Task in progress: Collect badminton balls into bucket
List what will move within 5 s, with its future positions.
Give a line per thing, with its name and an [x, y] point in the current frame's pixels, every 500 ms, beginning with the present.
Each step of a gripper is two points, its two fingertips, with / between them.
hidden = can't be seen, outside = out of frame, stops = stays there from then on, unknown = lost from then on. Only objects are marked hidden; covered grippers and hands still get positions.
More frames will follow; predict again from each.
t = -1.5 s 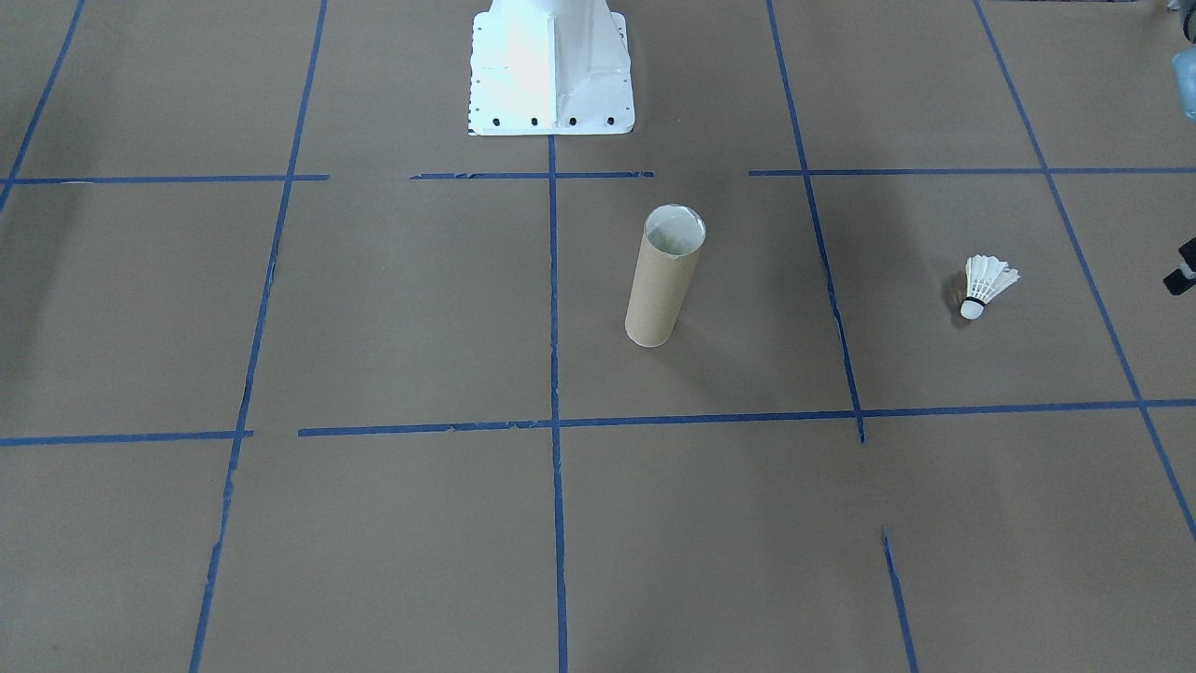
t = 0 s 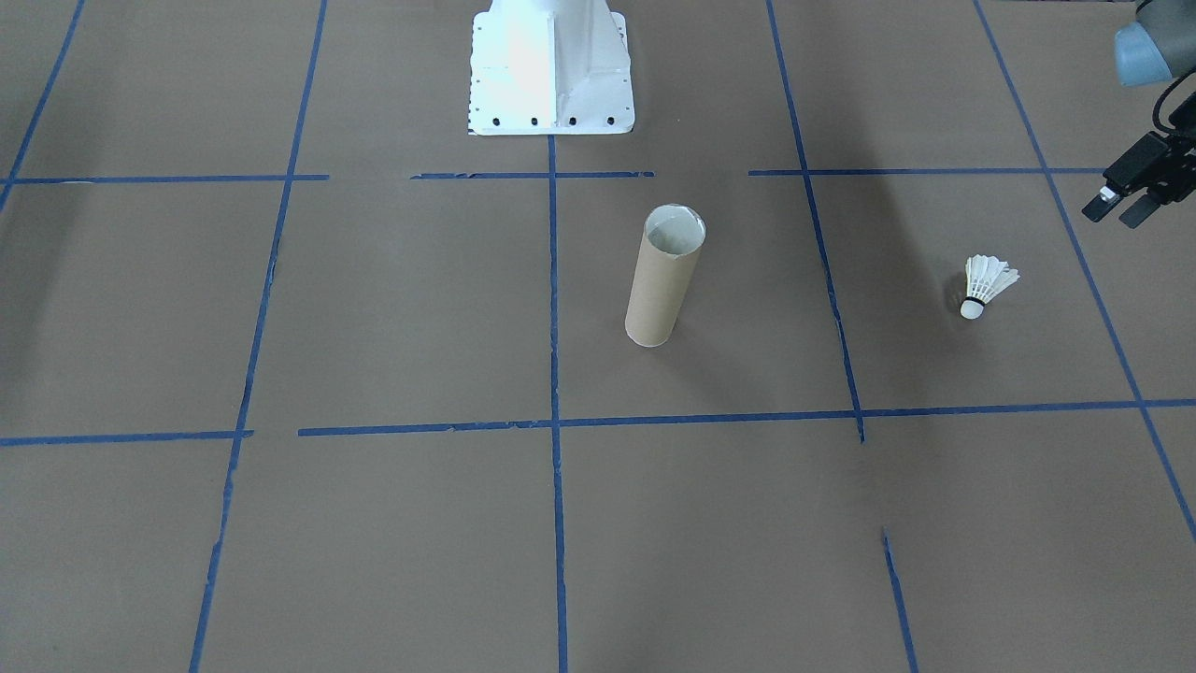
white badminton shuttlecock: [985, 284] [985, 284] [985, 284] [985, 284] [985, 284] [981, 285] [974, 276] [965, 249] [955, 200] [945, 140] [868, 131]
black two-finger gripper: [1091, 215]/[1129, 222] [1061, 223]/[1089, 224] [1032, 231]/[1049, 226] [1004, 243]/[1013, 233] [985, 272]/[995, 261] [974, 290]/[984, 279] [967, 285]/[976, 274] [953, 259]/[964, 249] [940, 208]/[954, 198] [926, 148]/[943, 136] [847, 139]/[870, 126]

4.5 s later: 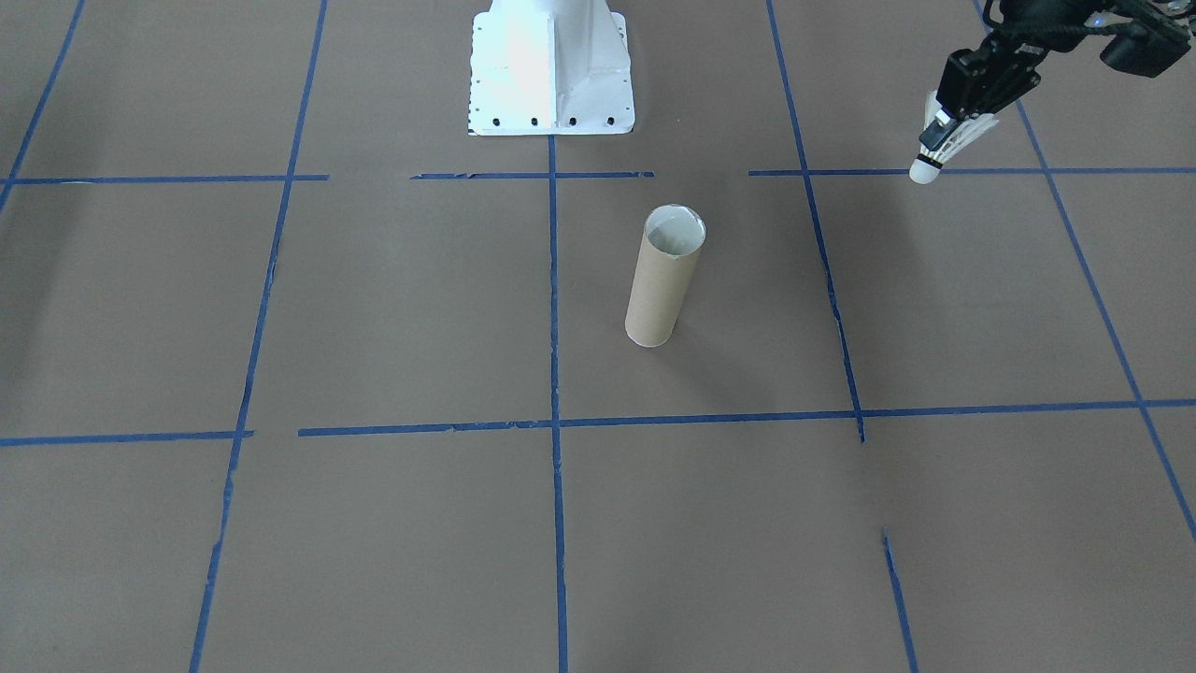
white badminton shuttlecock: [946, 140] [869, 131] [793, 122] [729, 126] [719, 186] [704, 194] [694, 203] [686, 213] [678, 224] stops
black two-finger gripper: [927, 148]/[944, 136] [848, 139]/[871, 126] [769, 130]/[797, 117] [703, 135]/[737, 120] [692, 193]/[730, 176] [679, 200]/[716, 184] [681, 201]/[731, 195] [692, 199]/[760, 206] [702, 197]/[789, 218] [809, 251]/[906, 284] [908, 305]/[1007, 344]

